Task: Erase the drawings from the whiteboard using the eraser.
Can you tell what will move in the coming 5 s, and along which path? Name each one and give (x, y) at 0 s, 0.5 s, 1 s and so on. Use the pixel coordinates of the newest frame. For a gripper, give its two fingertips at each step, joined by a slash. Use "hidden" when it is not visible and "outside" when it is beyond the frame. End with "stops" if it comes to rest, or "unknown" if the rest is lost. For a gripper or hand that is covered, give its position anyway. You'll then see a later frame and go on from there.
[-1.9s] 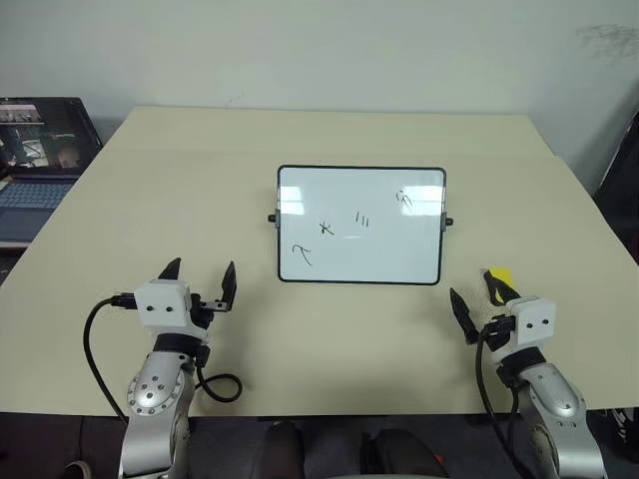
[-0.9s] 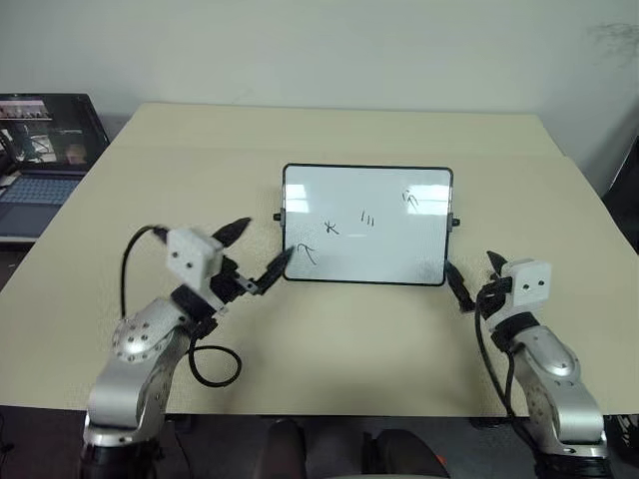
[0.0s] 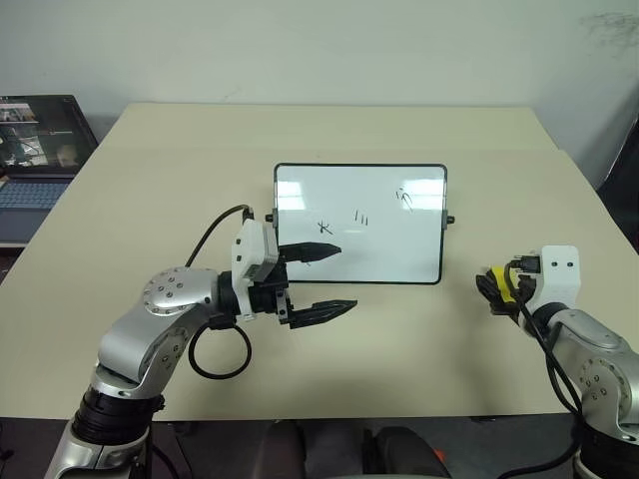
yellow and black eraser: (502, 285) (502, 285) (502, 285) (506, 285) (495, 252) (462, 223) (423, 196) (420, 180) (401, 198) (405, 196) (418, 195)
left gripper: (341, 249)/(357, 301) (347, 253)/(363, 305) (347, 252)/(363, 303) (345, 252)/(363, 302) (311, 234)/(339, 273) (295, 226)/(329, 262) (287, 222)/(323, 258) (296, 221)/(330, 261) stops
right gripper: (476, 276)/(523, 276) (484, 273)/(526, 277) (488, 272)/(523, 277) (492, 273)/(517, 276) (472, 242)/(502, 241) (438, 215)/(468, 210) (402, 191)/(429, 183) (402, 176)/(428, 170) (384, 194)/(408, 186) (385, 191)/(411, 183) (398, 190)/(424, 183)

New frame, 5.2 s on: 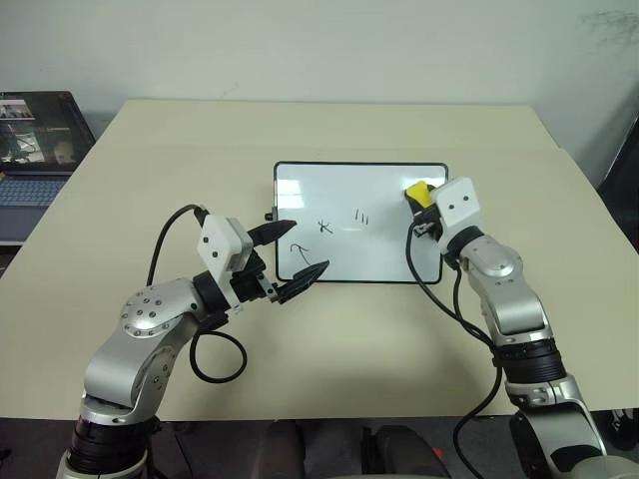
yellow and black eraser: (423, 197) (412, 217) (428, 197) (429, 212) (412, 233) (390, 221) (377, 223) (365, 228) (363, 218) (384, 194) (371, 223)
left gripper: (297, 223)/(329, 261) (290, 220)/(326, 257) (272, 220)/(310, 251) (249, 220)/(291, 246) (232, 218)/(277, 240) (227, 219)/(272, 239) (239, 219)/(282, 245) (251, 221)/(292, 250) (261, 223)/(300, 255) stops
right gripper: (404, 193)/(430, 186) (391, 212)/(416, 203) (404, 188)/(431, 180) (406, 200)/(434, 194) (387, 223)/(415, 216) (366, 213)/(393, 204) (355, 217)/(380, 206) (347, 226)/(369, 214) (346, 217)/(369, 205) (366, 193)/(390, 183) (355, 222)/(376, 211)

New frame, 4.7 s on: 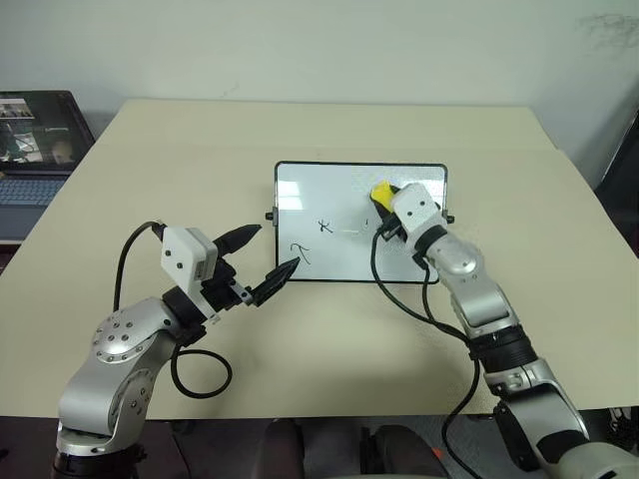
yellow and black eraser: (386, 198) (360, 239) (405, 211) (432, 258) (435, 267) (385, 226) (355, 218) (333, 220) (324, 216) (323, 209) (342, 200)
left gripper: (262, 227)/(301, 257) (263, 222)/(302, 254) (256, 226)/(296, 255) (233, 235)/(276, 255) (217, 241)/(263, 256) (237, 251)/(280, 272) (243, 250)/(282, 276) (243, 245)/(279, 277) (248, 244)/(282, 277) stops
right gripper: (370, 197)/(393, 187) (344, 239)/(364, 227) (384, 208)/(410, 197) (409, 249)/(437, 242) (410, 255)/(439, 250) (360, 219)/(386, 208) (335, 216)/(357, 202) (318, 222)/(336, 207) (309, 219)/(327, 201) (309, 212)/(326, 194) (327, 202)/(345, 186)

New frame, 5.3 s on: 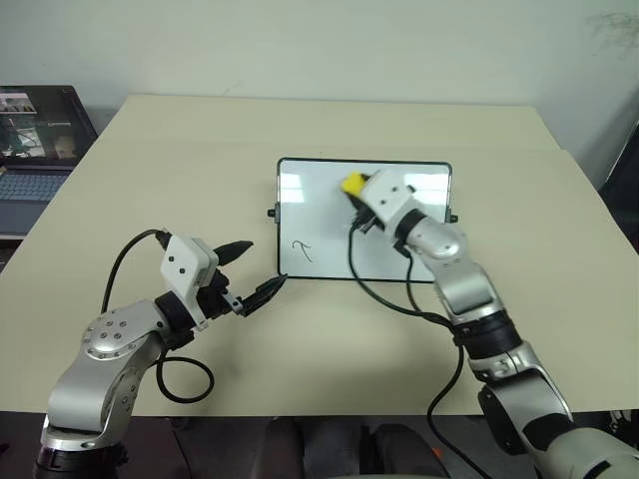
yellow and black eraser: (360, 189) (441, 238) (438, 279) (373, 240) (325, 220) (301, 227) (302, 247) (309, 232) (310, 228) (317, 235) (344, 212)
left gripper: (254, 242)/(288, 274) (240, 241)/(279, 266) (226, 261)/(267, 279) (221, 281)/(259, 306) (224, 271)/(259, 300) (227, 277)/(259, 307) (232, 277)/(263, 307) (237, 275)/(268, 307) (241, 274)/(271, 305) (243, 272)/(273, 303) (251, 266)/(281, 300)
right gripper: (344, 190)/(364, 175) (420, 228)/(449, 223) (414, 266)/(441, 261) (349, 237)/(369, 223) (309, 225)/(320, 205) (290, 233)/(301, 213) (292, 254)/(302, 234) (297, 237)/(309, 218) (297, 234)/(310, 215) (305, 241)/(318, 222) (331, 216)/(347, 199)

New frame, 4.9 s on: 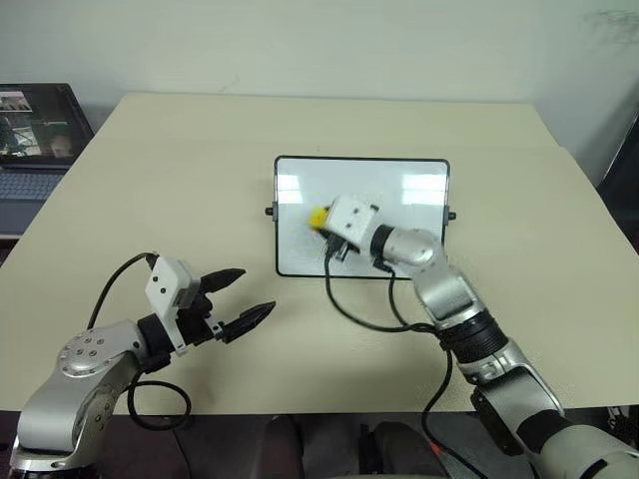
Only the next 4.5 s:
yellow and black eraser: (326, 222) (415, 174) (409, 205) (381, 235) (499, 228) (507, 274) (502, 278) (496, 277) stops
left gripper: (246, 270)/(276, 302) (273, 250)/(301, 289) (284, 246)/(309, 289) (285, 245)/(310, 288) (305, 244)/(327, 290) (342, 250)/(356, 307) (357, 255)/(368, 313) (327, 249)/(347, 298) (212, 242)/(260, 256) (172, 261)/(228, 263)
right gripper: (313, 227)/(329, 208) (399, 174)/(422, 163) (394, 205)/(417, 194) (363, 235)/(385, 224) (478, 221)/(509, 217) (489, 264)/(518, 263) (484, 266)/(518, 267) (471, 264)/(517, 267) (446, 264)/(492, 258) (437, 278)/(480, 268)

